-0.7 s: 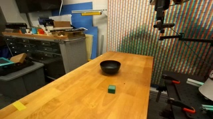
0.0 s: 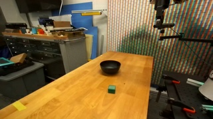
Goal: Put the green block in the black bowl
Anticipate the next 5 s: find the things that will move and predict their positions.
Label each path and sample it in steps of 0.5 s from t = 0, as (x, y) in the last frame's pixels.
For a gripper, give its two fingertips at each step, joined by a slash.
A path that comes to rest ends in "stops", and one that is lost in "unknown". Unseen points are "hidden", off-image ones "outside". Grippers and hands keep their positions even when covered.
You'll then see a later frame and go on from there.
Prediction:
green block: (112, 89) (112, 89) (112, 89) (112, 89) (112, 89) (112, 89) (112, 89) (112, 88) (112, 88) (110, 80) (107, 67)
gripper: (160, 29)/(158, 27) (159, 31)/(157, 29) (151, 41)/(149, 41) (143, 56)/(142, 60) (135, 69)/(136, 78) (127, 78)/(128, 88) (118, 82)/(118, 92) (114, 85)/(113, 96) (111, 87)/(110, 92) (109, 79)/(108, 83) (106, 66)/(104, 70)

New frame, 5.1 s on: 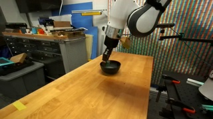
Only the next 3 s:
green block: (106, 63) (109, 56) (110, 59) (109, 63) (108, 67) stops
gripper: (106, 62)/(104, 65) (109, 54)/(106, 57) (111, 58)/(108, 60) (110, 61)/(107, 63) (113, 60)/(106, 63) (113, 57)/(105, 59) (116, 52)/(108, 54)

